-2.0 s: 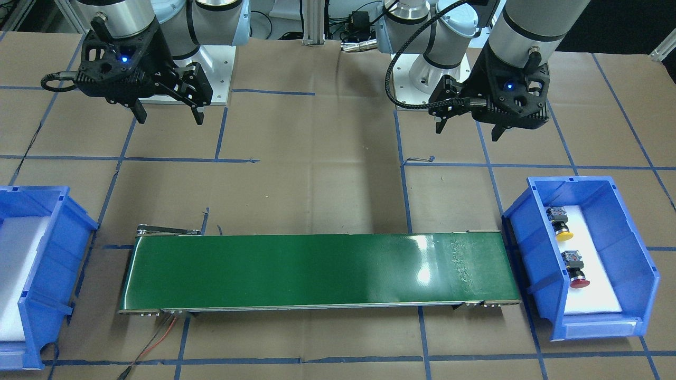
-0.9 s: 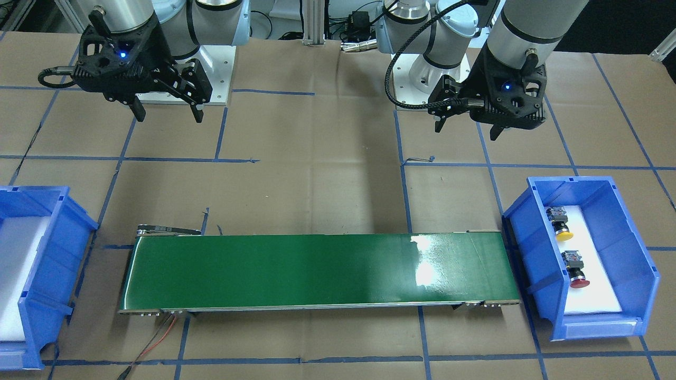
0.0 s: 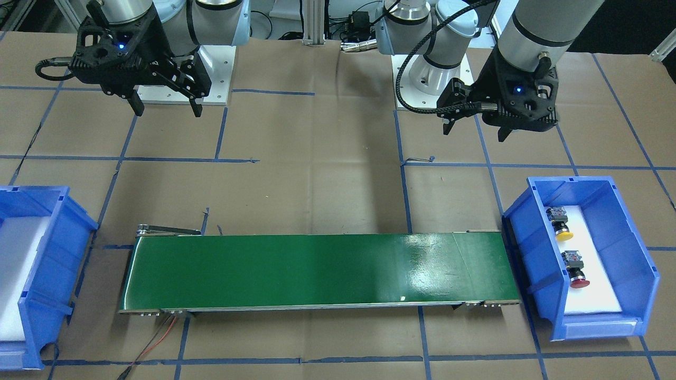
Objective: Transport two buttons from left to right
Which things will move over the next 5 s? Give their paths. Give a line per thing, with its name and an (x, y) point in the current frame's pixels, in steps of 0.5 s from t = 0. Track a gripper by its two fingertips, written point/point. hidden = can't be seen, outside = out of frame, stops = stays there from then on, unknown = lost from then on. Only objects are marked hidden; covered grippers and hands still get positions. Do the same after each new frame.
yellow push button: (560, 223) (560, 223) (560, 223) (560, 223) (560, 223) (560, 223) (560, 223) (560, 222) (561, 221) (582, 208) (612, 191)
robot's left gripper: (513, 140)/(464, 134) (593, 151)/(546, 148) (643, 161)/(600, 158) (637, 180)/(596, 178) (613, 203)/(575, 202) (593, 221)/(557, 220) (580, 227)/(545, 226) (578, 228)/(544, 227) (568, 228)/(553, 228) (579, 225)/(566, 225) (615, 200)/(601, 199)

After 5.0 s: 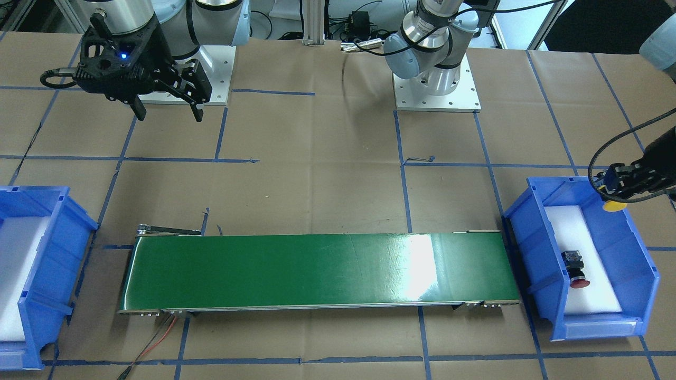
yellow push button: (612, 191) (614, 190) (567, 202) (520, 224) (476, 250) (448, 266) (441, 268) (434, 270) (424, 270) (413, 270) (402, 270)
robot's left gripper: (615, 200)/(601, 199) (625, 194)/(610, 194) (562, 215)/(545, 216) (489, 245)/(473, 246) (465, 266)/(450, 267) (459, 269)/(445, 270) (472, 272)/(444, 276) (500, 247)/(454, 252) (515, 215)/(466, 218) (578, 222)/(528, 220) (646, 220)/(598, 217)

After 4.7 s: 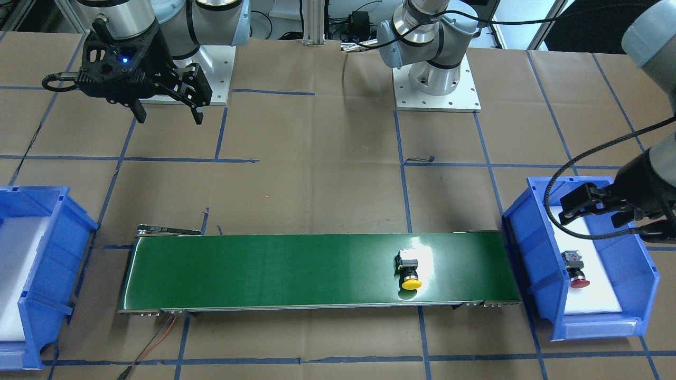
yellow push button: (409, 270) (398, 270) (387, 270) (377, 270) (366, 270) (355, 270) (344, 271) (333, 271) (324, 271) (313, 271) (301, 271)
red push button: (575, 269) (575, 269) (575, 269) (575, 269) (575, 269) (575, 269) (575, 269) (577, 268) (586, 262) (591, 249) (590, 225)
robot's left gripper: (613, 222)/(564, 219) (658, 224)/(612, 221) (645, 235)/(603, 233) (631, 256)/(590, 254) (615, 274)/(576, 272) (603, 282)/(564, 279) (596, 281)/(558, 279) (586, 280)/(566, 278) (592, 277)/(578, 276) (618, 243)/(603, 242) (619, 218)/(603, 218)

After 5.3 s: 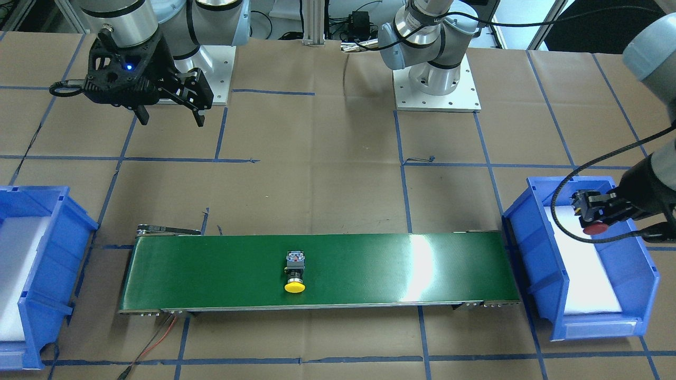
yellow push button: (295, 271) (286, 272) (273, 272) (261, 272) (248, 273) (236, 273) (224, 273) (214, 273) (203, 274) (188, 275) (172, 276)
red push button: (589, 212) (556, 224) (509, 241) (476, 253) (464, 259) (452, 265) (441, 268) (431, 269) (420, 269) (408, 269) (398, 269)
robot's left gripper: (592, 224)/(575, 224) (541, 235)/(524, 236) (503, 255)/(487, 257) (481, 266)/(466, 268) (470, 272)/(455, 274) (492, 269)/(451, 272) (500, 223)/(453, 225) (486, 164)/(434, 160) (494, 142)/(445, 139) (502, 142)/(453, 143) (497, 143)/(450, 146)
robot's right gripper: (200, 124)/(149, 122) (200, 124)/(150, 122) (201, 124)/(151, 122) (203, 128)/(154, 127) (204, 155)/(155, 153) (203, 188)/(154, 186) (202, 199)/(153, 197) (204, 214)/(157, 212) (198, 252)/(154, 250) (198, 265)/(154, 261) (204, 267)/(163, 264)

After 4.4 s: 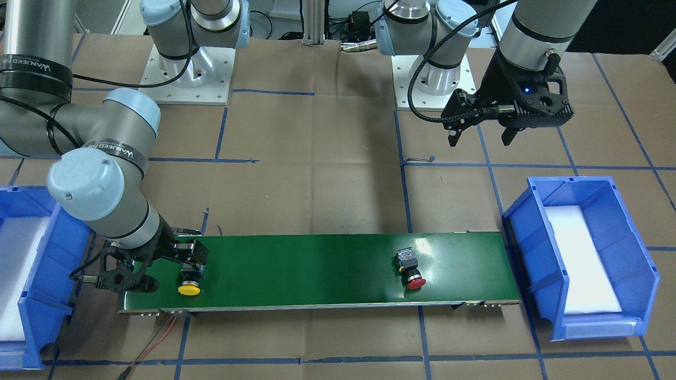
yellow push button: (190, 274) (174, 276) (158, 278) (149, 279) hidden hidden (3, 245) (20, 243) (28, 244) stops
red push button: (410, 269) (400, 269) (389, 269) (379, 269) (369, 270) (359, 270) (349, 270) (338, 271) (328, 271) (318, 271) (308, 271)
robot's right gripper: (198, 264)/(154, 261) (204, 267)/(163, 265) (192, 260)/(166, 260) (142, 257)/(120, 256) (13, 222)/outside outside (19, 234)/outside (43, 230)/(24, 232) (48, 230)/(16, 235) (13, 232)/outside (8, 189)/outside

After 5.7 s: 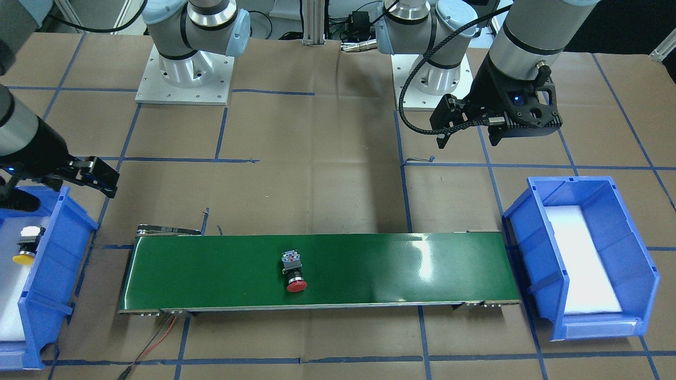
red push button: (294, 271) (283, 272) (273, 272) (264, 272) (255, 272) (246, 272) (231, 272) (223, 273) (215, 274) (204, 274) (193, 274)
robot's right gripper: (113, 192)/(63, 186) (171, 198)/(124, 189) (183, 204)/(135, 195) (185, 205)/(137, 197) (194, 220)/(146, 214) (204, 242)/(156, 237) (218, 253)/(173, 249) (224, 263)/(181, 260) (232, 272)/(190, 270) (228, 275)/(187, 272) (213, 274)/(174, 271)

